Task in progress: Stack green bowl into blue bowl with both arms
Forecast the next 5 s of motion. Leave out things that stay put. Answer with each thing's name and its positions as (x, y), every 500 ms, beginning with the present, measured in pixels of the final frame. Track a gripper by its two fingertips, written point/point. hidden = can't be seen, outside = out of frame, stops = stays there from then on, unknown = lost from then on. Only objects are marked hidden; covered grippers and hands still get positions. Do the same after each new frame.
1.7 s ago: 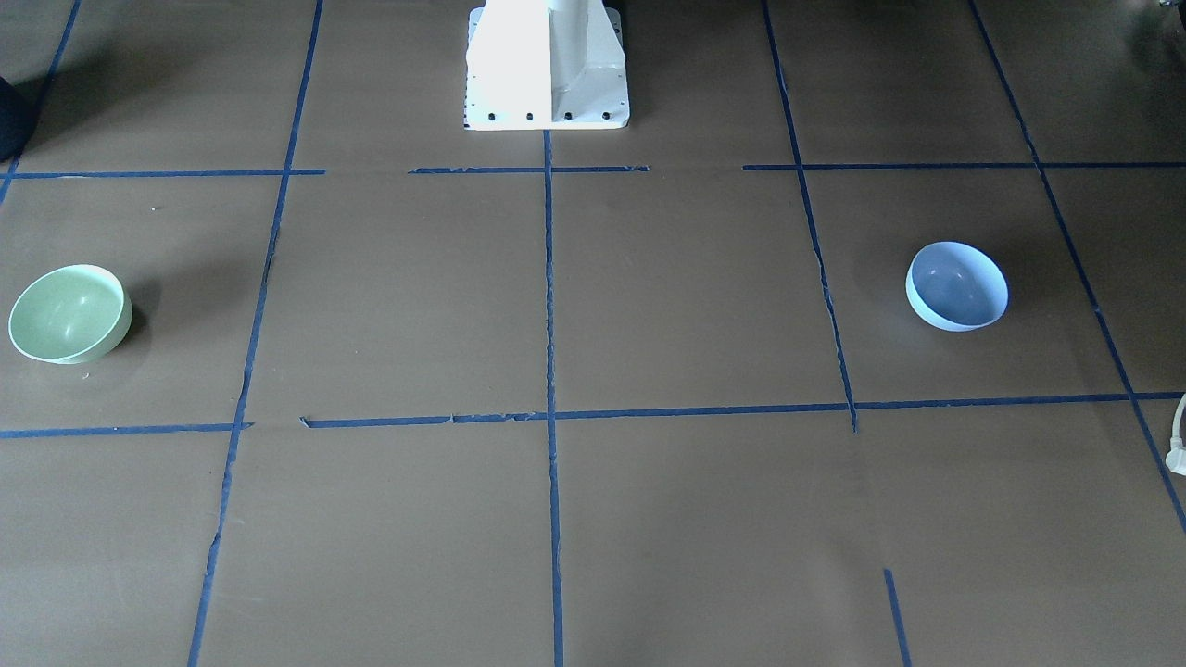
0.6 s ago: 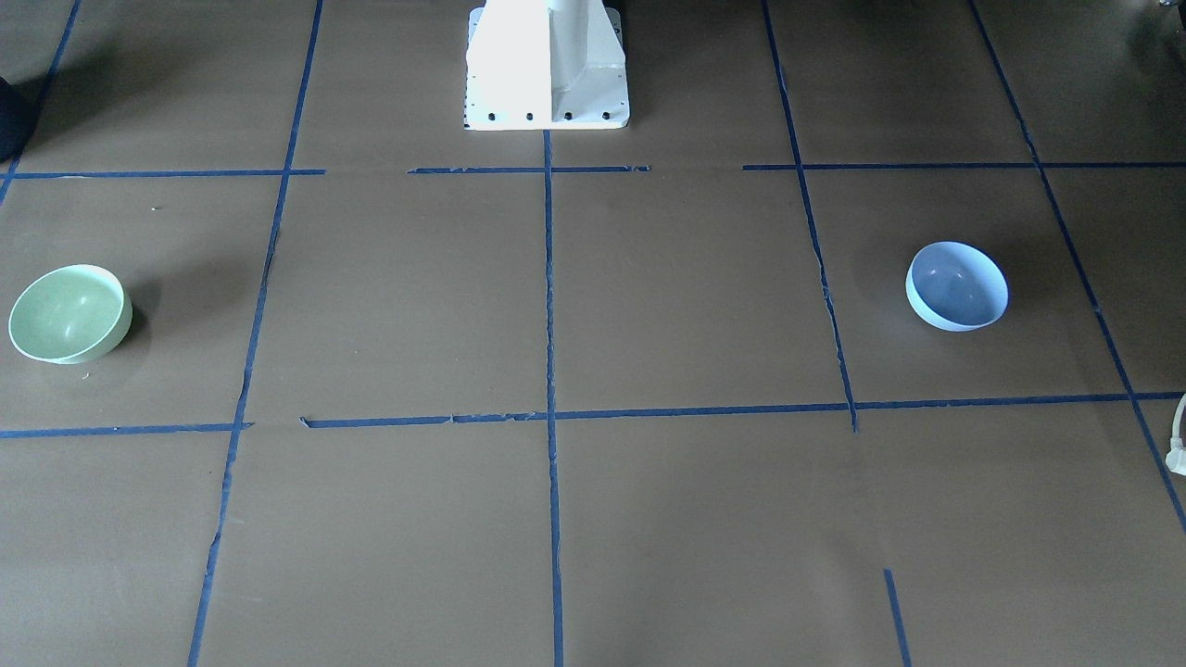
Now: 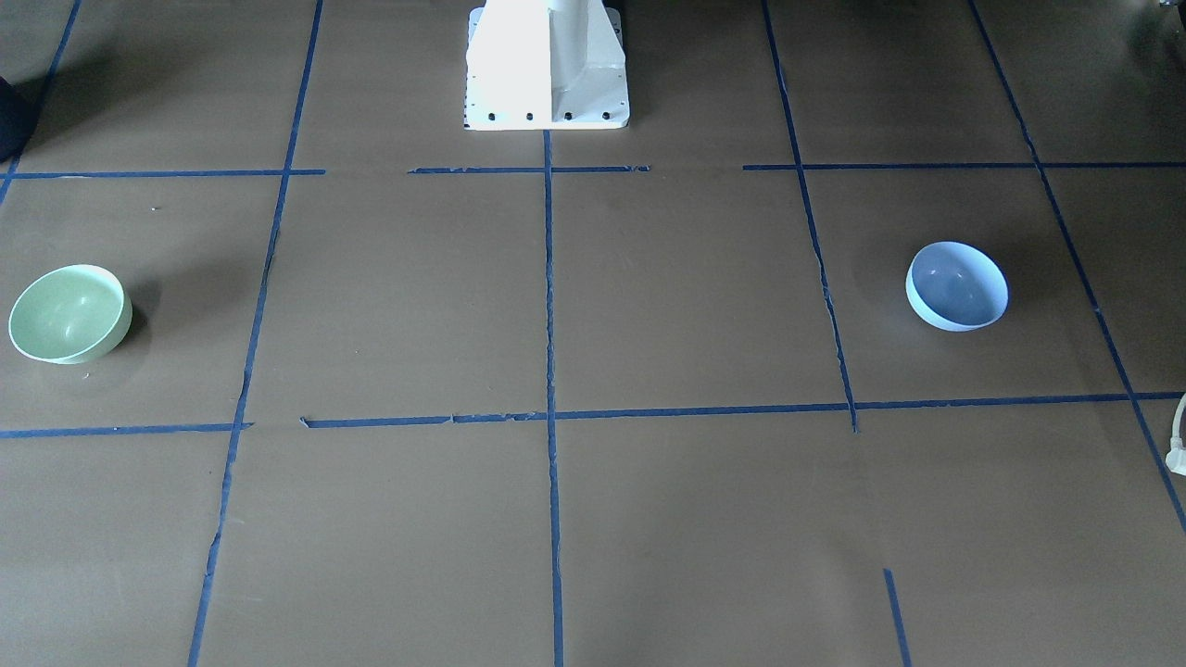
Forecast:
blue bowl: (956, 287) (956, 287) (956, 287) (956, 287) (956, 287) (950, 287) (910, 289) (869, 291) (791, 289) (623, 275) (550, 271)
robot's left gripper: outside outside outside/(1184, 226) (1116, 251)/(1060, 247) (1040, 276)/(988, 277) (1007, 283)/(971, 284) (989, 284)/(974, 284) (954, 274)/(951, 275) (821, 285)/(818, 285) (633, 259)/(631, 260) (586, 255)/(583, 255)

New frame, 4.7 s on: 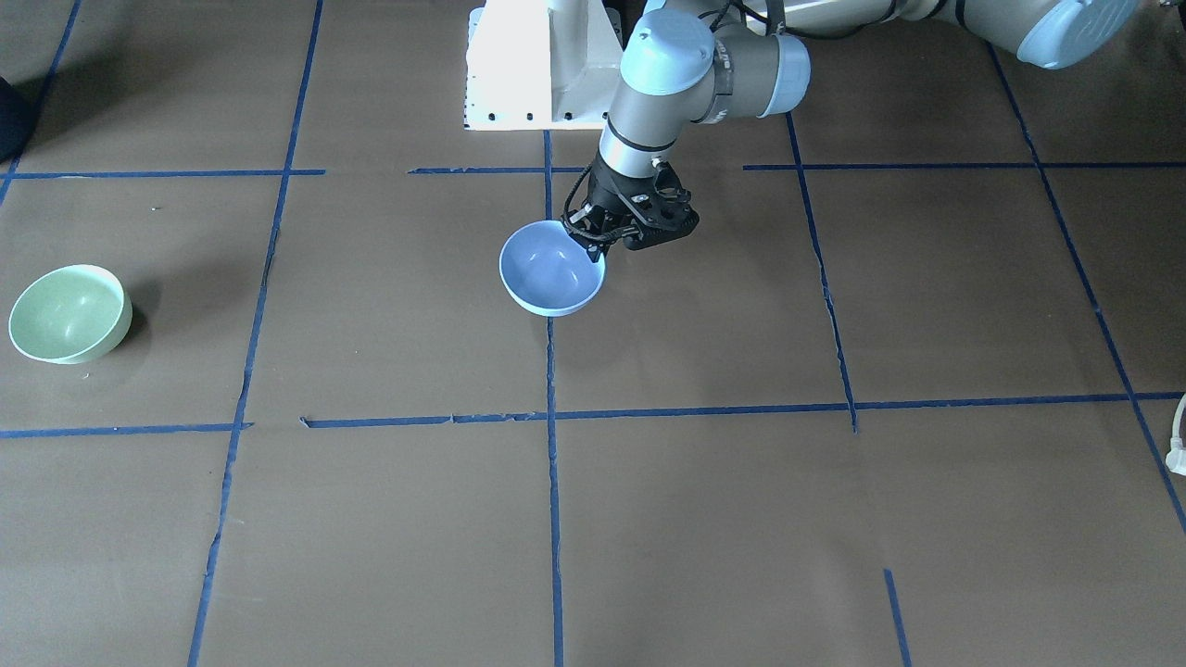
green bowl: (70, 315) (70, 315) (70, 315) (70, 315) (70, 315) (72, 315) (74, 315) (120, 313) (223, 309) (428, 289) (518, 261)
robot's left gripper: (597, 255)/(594, 256) (587, 256)/(584, 257) (605, 260)/(585, 266) (663, 241)/(603, 257) (743, 196)/(675, 210) (805, 186)/(735, 197) (815, 184)/(745, 195) (831, 188)/(760, 199) (956, 213)/(879, 217) (1098, 232)/(1013, 229) (1173, 249)/(1086, 242)
robot's right gripper: outside outside outside outside outside (50, 302)/outside (64, 317)/(25, 316) (52, 310)/(49, 310) (156, 322)/(153, 323) (401, 309)/(398, 310) (509, 275)/(506, 276)

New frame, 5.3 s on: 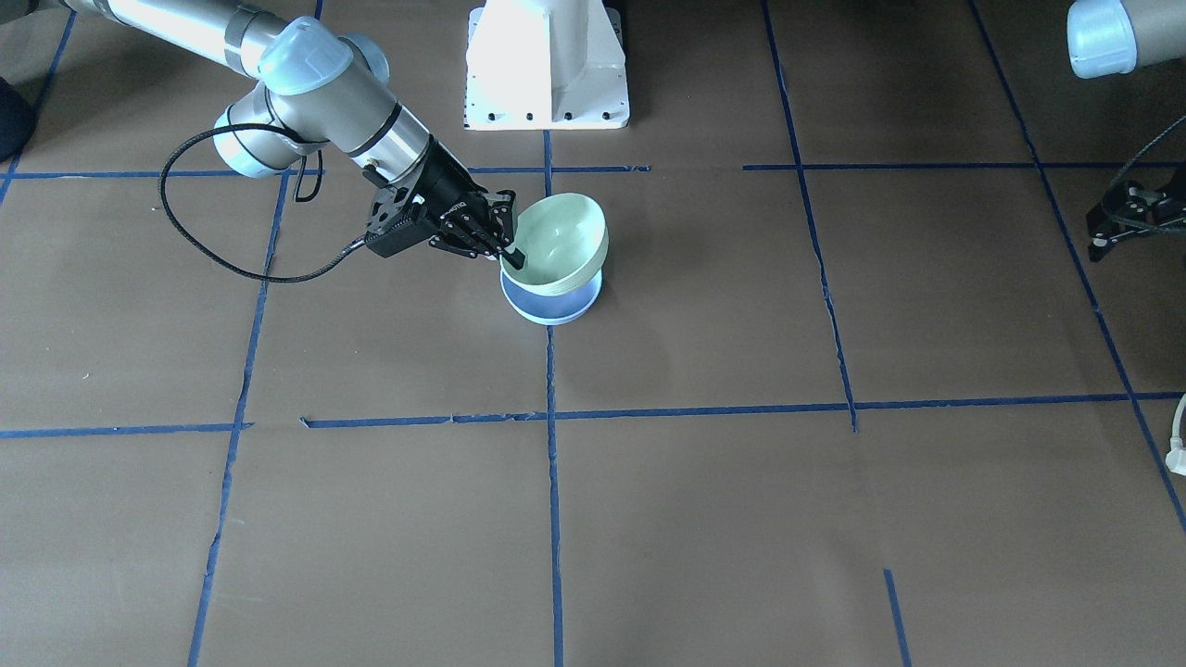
green bowl: (554, 245) (553, 254) (552, 264) stops
robot's left gripper: (1179, 267)/(1092, 257) outside/(1119, 269) outside/(1140, 271) outside/(1153, 271) outside outside outside stops
robot's right gripper: (523, 264)/(520, 265) (516, 265)/(512, 266) (530, 260)/(490, 272) (501, 259)/(441, 269) (327, 293)/(253, 307) (79, 303)/outside outside outside outside outside outside

